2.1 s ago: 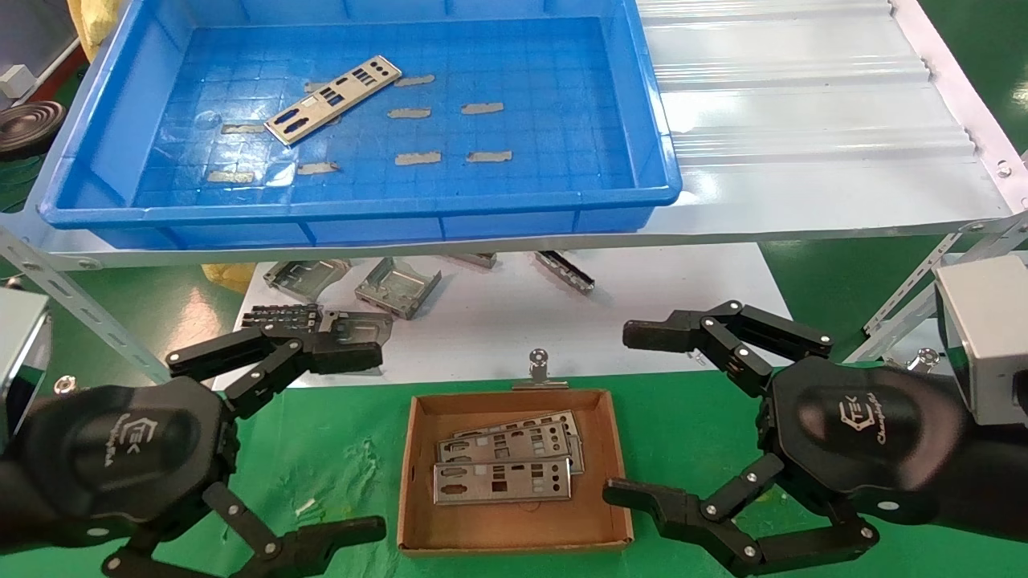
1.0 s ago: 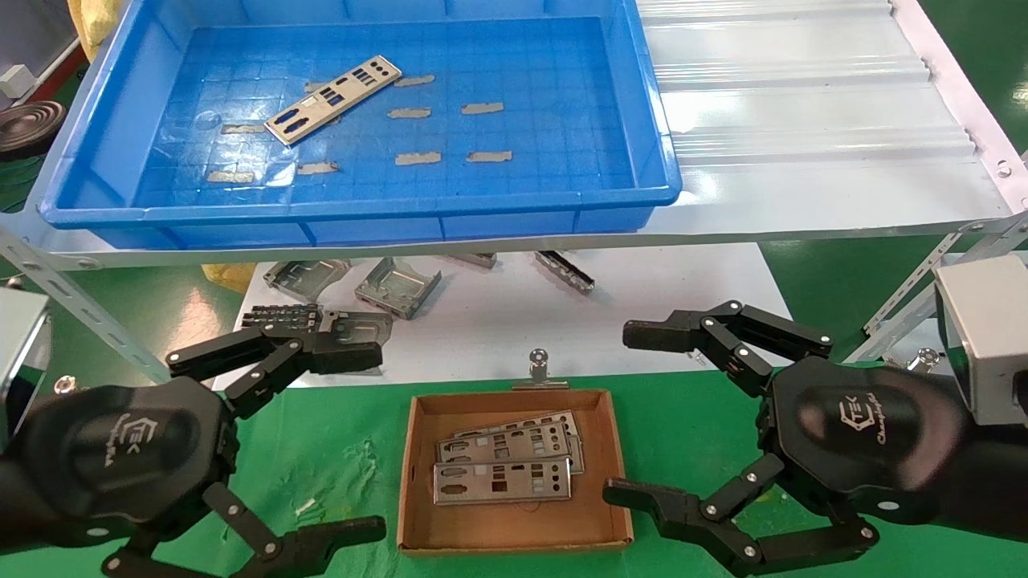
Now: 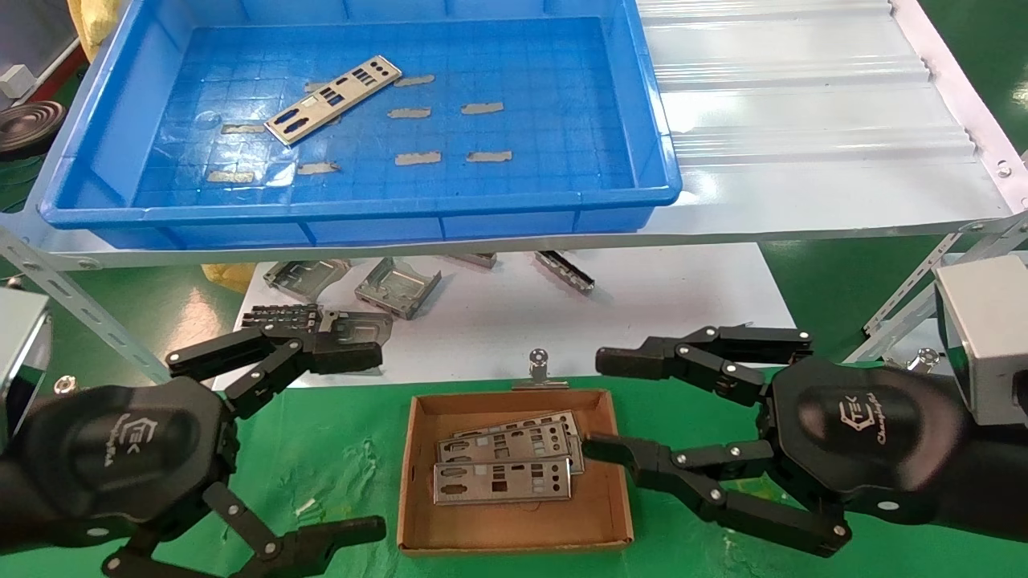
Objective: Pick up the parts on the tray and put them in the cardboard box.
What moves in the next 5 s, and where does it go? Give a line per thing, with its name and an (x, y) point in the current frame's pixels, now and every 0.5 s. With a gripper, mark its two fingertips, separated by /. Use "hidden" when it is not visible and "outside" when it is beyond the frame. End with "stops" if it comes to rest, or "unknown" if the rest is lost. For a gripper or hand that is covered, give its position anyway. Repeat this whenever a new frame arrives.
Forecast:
perforated metal I/O plate: (332, 100) (332, 100) (332, 100) (332, 100) (332, 100) (332, 101) (334, 102) (332, 102) (325, 57) (350, 43) (382, 75)
left gripper: (379, 355)/(384, 527) (381, 356)/(384, 531) (301, 79)/(349, 186) (307, 48)/(366, 104) (315, 67)/(371, 123) (315, 71)/(371, 117) (326, 79)/(361, 114) (325, 80)/(345, 107) (315, 36)/(330, 65) (338, 22)/(343, 61) (371, 52)/(365, 102)
right gripper: (598, 361)/(585, 446) (588, 387)/(585, 413) (588, 393)/(586, 405) (588, 393)/(586, 405) (589, 387)/(586, 412) (596, 364)/(583, 440) (614, 342)/(595, 475) (624, 335)/(604, 489) stops

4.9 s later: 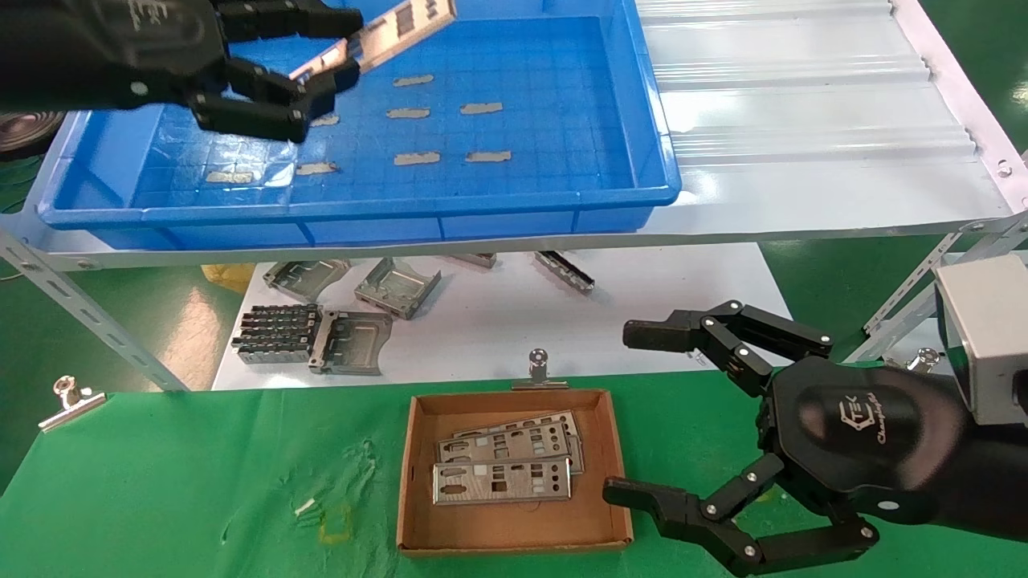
perforated metal I/O plate: (373, 43) (420, 201) (467, 358) (520, 458) (501, 453) stops
left gripper: (360, 21)/(355, 71) (414, 175)/(406, 228) (469, 329)/(458, 385) (519, 432)/(517, 478) (503, 432)/(504, 477) (498, 414)/(513, 478) (503, 412)/(529, 497) (525, 433)/(556, 543) (508, 419)/(536, 536) (479, 398)/(503, 523) (438, 378)/(454, 522)

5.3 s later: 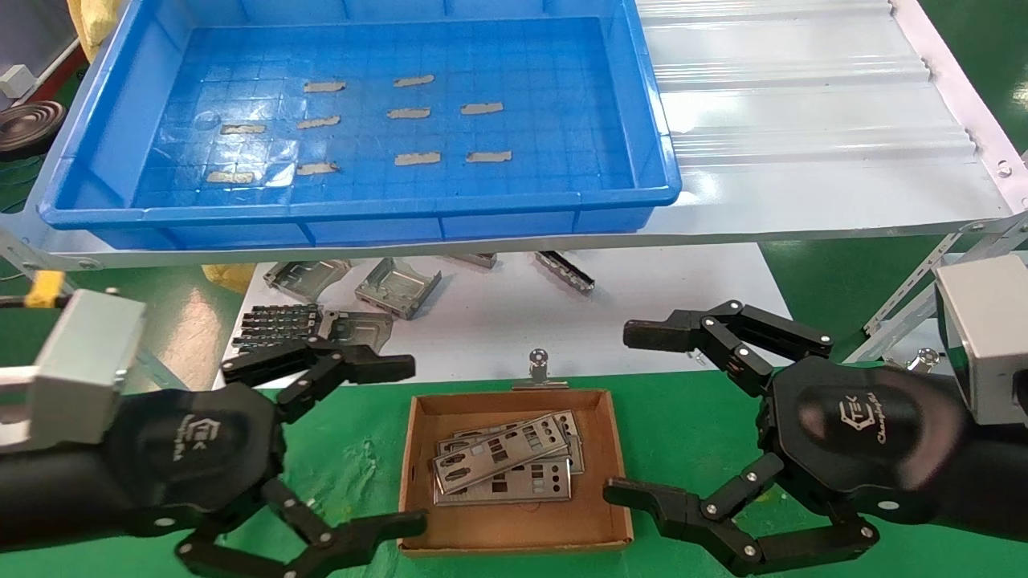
left gripper: (413, 366)/(424, 522) (393, 360)/(400, 526) (378, 355)/(381, 530) stops

